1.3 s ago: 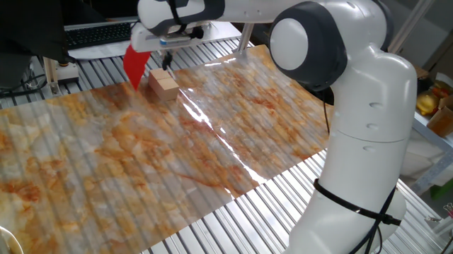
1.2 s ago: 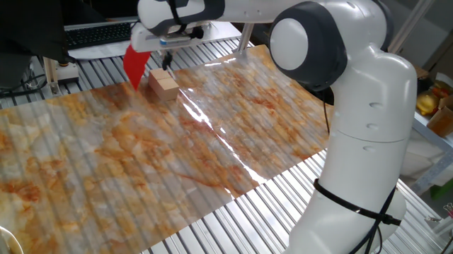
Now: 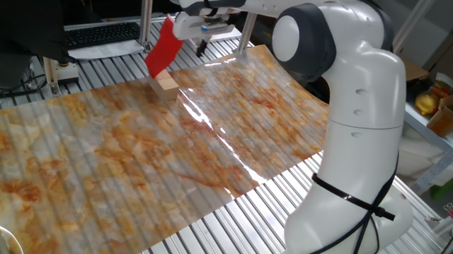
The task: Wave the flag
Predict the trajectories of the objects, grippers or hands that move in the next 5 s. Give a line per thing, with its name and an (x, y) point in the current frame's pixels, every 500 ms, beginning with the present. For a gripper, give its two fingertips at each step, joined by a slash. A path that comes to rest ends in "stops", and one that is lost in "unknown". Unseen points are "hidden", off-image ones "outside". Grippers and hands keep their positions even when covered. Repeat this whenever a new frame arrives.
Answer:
red flag on white stick: (169, 47) (169, 47) (170, 48) (170, 48) (165, 51) (156, 60) (140, 67) (131, 70) (140, 68) (154, 65) (161, 63)
gripper: (202, 56)/(202, 56) (206, 56)/(206, 56) (195, 58)/(195, 58) (192, 61)/(192, 61) (183, 66)/(183, 66) (170, 73)/(169, 73) (156, 79)/(155, 79) (152, 79)/(152, 79) (166, 76)/(165, 76) (184, 71)/(183, 71) (187, 69)/(187, 69)

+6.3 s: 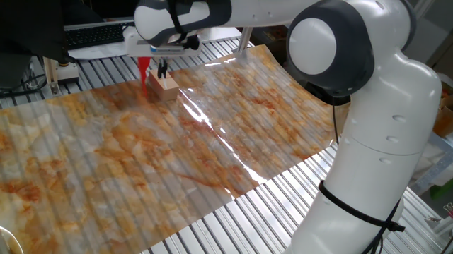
red flag on white stick: (147, 66) (145, 67) (149, 65) (159, 61) (161, 60) (155, 58) (149, 56) (146, 56) (144, 56) (152, 59) (159, 58)
gripper: (162, 77)/(162, 77) (161, 77)/(161, 77) (172, 70)/(172, 70) (185, 64)/(185, 64) (182, 64)/(182, 64) (169, 65)/(169, 65) (158, 66)/(157, 66) (149, 67)/(148, 66) (157, 66)/(156, 66) (174, 64)/(174, 64) (181, 61)/(181, 61)

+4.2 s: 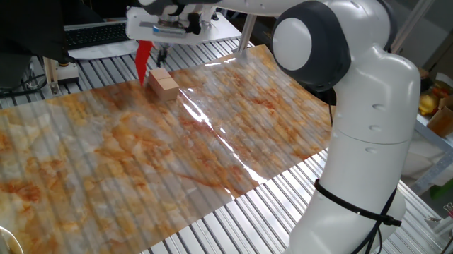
red flag on white stick: (146, 56) (156, 60) (160, 56) (161, 53) (164, 50) (158, 50) (152, 56) (147, 62) (142, 69) (140, 74) (139, 75)
gripper: (161, 66)/(160, 66) (178, 64)/(177, 64) (184, 58)/(184, 59) (189, 56)/(189, 56) (195, 52)/(195, 52) (182, 58)/(182, 58) (173, 63)/(172, 63) (172, 70)/(172, 70) (172, 76)/(171, 76) (171, 89)/(171, 89) (175, 91)/(175, 91)

